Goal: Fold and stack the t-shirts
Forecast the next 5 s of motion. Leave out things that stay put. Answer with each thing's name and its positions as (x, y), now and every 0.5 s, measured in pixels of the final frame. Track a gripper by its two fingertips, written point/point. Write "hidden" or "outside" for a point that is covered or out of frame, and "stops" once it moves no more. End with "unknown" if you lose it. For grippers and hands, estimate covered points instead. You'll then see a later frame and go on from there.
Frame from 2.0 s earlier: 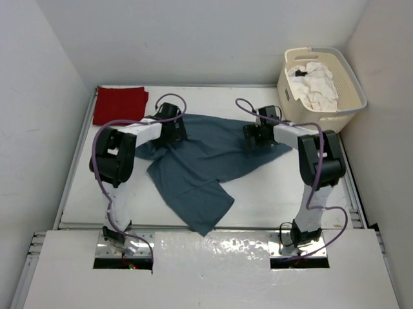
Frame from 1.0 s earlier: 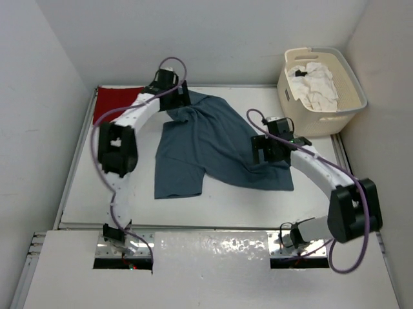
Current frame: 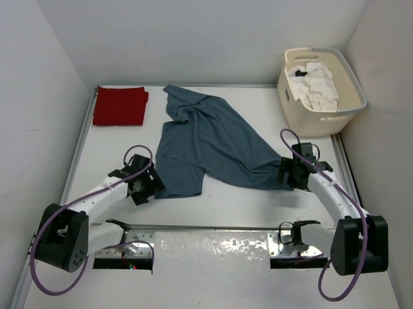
blue t-shirt: (210, 149) (210, 149) (210, 149) (210, 148) (211, 147) (212, 148) (212, 149) (212, 149) (212, 149) (213, 144) (214, 128)
left gripper: (138, 205)/(163, 189) (148, 198)/(163, 193) (154, 193)/(162, 190) (158, 187)/(161, 184) (158, 177)/(161, 175) (157, 176)/(160, 173) (157, 176)/(161, 173) (158, 177)/(162, 174) (159, 178)/(162, 175) (157, 164)/(160, 161) (150, 124)/(154, 120)
right gripper: (279, 183)/(303, 190) (281, 186)/(301, 192) (284, 186)/(297, 191) (286, 185)/(293, 189) (286, 185)/(289, 188) (281, 191)/(291, 196) (281, 190)/(299, 199) (282, 189)/(299, 198) (282, 192)/(293, 198) (287, 174)/(291, 178) (294, 134)/(297, 138)

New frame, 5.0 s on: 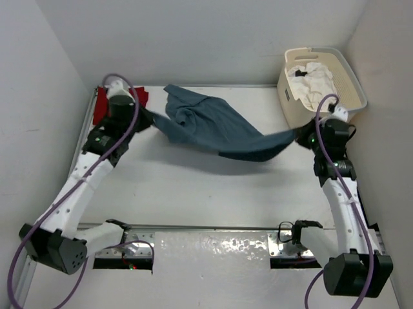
blue t-shirt: (214, 128) (210, 88) (200, 140) (204, 162) (204, 172) (205, 175) (207, 168) (210, 158) (208, 151) stops
left gripper: (150, 124)/(154, 120) (64, 38)/(68, 35) outside outside (145, 111)/(170, 103) (144, 137)/(170, 126) (151, 136)/(177, 127) (163, 114)/(187, 110) (163, 107)/(187, 103) (140, 145)/(165, 133) (143, 223)/(173, 211)
right gripper: (294, 133)/(297, 138) (356, 57)/(358, 62) outside (363, 85)/(373, 88) (283, 118)/(304, 121) (248, 144)/(272, 144) (249, 149)/(273, 150) (257, 145)/(281, 148) (258, 139)/(282, 141) (264, 157)/(288, 160) (270, 177)/(294, 183)

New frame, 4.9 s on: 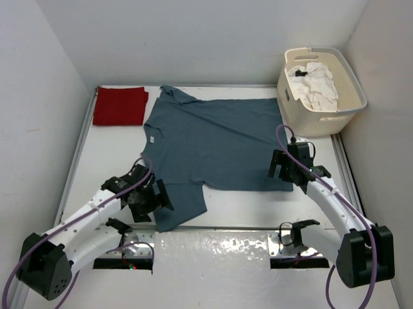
blue t-shirt: (208, 151) (208, 151) (209, 150) (209, 149) (210, 147) (212, 143) (213, 136) (214, 129) stops
left gripper: (142, 222)/(173, 209) (148, 229)/(173, 221) (158, 228)/(170, 225) (167, 220)/(171, 218) (174, 205)/(178, 203) (180, 175)/(184, 173) (173, 148)/(177, 146) (165, 121)/(169, 118) (156, 115)/(171, 110) (148, 115)/(174, 107) (149, 153)/(177, 142)
right gripper: (270, 177)/(293, 182) (273, 178)/(296, 184) (276, 182)/(297, 188) (278, 186)/(293, 192) (280, 184)/(288, 189) (281, 181)/(285, 183) (280, 159)/(284, 161) (279, 138)/(283, 139) (272, 131)/(285, 134) (263, 128)/(286, 132) (254, 142)/(278, 145)

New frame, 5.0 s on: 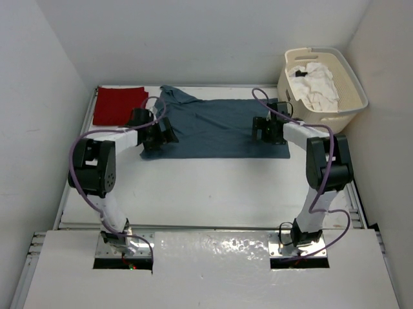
blue t-shirt: (213, 127) (216, 141) (215, 168) stops
left gripper: (149, 152)/(177, 142) (147, 170)/(175, 156) (143, 206)/(170, 186) (139, 145)/(165, 125) (143, 135)/(169, 123) (154, 155)/(166, 151) (152, 159)/(160, 157) (143, 164)/(157, 158) (144, 163)/(157, 158) (145, 158)/(158, 153) (145, 146)/(161, 139)
right gripper: (254, 141)/(277, 144) (259, 161)/(283, 164) (263, 185)/(286, 189) (261, 156)/(284, 159) (257, 146)/(281, 147) (255, 149)/(279, 147) (213, 154)/(235, 147) (187, 161)/(209, 154) (185, 161)/(197, 157) (191, 158)/(196, 156) (197, 156)/(201, 155)

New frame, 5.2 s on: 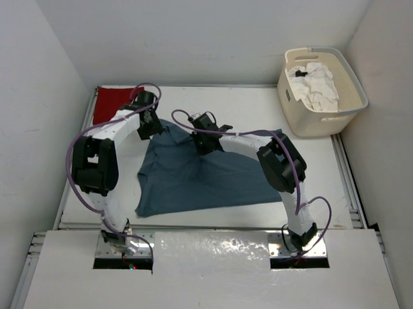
blue t-shirt: (215, 171) (215, 170) (215, 170) (215, 170) (215, 170) (215, 171) (216, 172) (217, 173) (221, 179) (223, 183) (223, 183)
left gripper: (145, 140)/(162, 133) (148, 125)/(167, 117) (153, 122)/(167, 116) (158, 122)/(164, 120) (159, 121)/(163, 120) (157, 125)/(161, 123) (155, 133)/(159, 131) (152, 141)/(156, 139) (149, 167)/(153, 165) (147, 195)/(154, 190) (136, 199)/(166, 182)
right gripper: (199, 155)/(203, 154) (205, 145)/(223, 142) (223, 136)/(244, 134) (245, 130)/(261, 129) (258, 128)/(268, 128) (266, 129)/(272, 130) (270, 132)/(275, 133) (274, 136)/(279, 137) (278, 143)/(282, 145) (279, 151)/(285, 153) (273, 155)/(296, 162)

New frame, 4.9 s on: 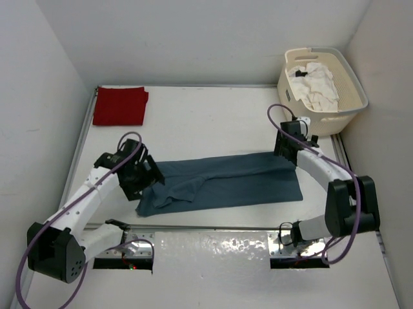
blue t-shirt: (223, 183) (223, 183) (222, 156) (207, 152) (203, 153) (203, 153) (203, 153) (203, 153) (203, 153) (202, 145) (201, 135)
left gripper: (134, 200)/(164, 183) (152, 187)/(180, 171) (178, 118)/(202, 107) (190, 104)/(210, 92) (187, 104)/(208, 91) (172, 130)/(196, 117) (161, 199)/(187, 184) (168, 220)/(183, 211) (176, 215)/(181, 212) (180, 195)/(184, 192) (184, 173)/(188, 170)
right gripper: (276, 155)/(298, 163) (258, 155)/(281, 159) (247, 177)/(268, 180) (220, 200)/(240, 193) (217, 207)/(237, 198) (230, 208)/(251, 201) (229, 211)/(251, 209) (229, 212)/(245, 213) (230, 210)/(238, 212) (224, 191)/(229, 193) (218, 170)/(222, 173)

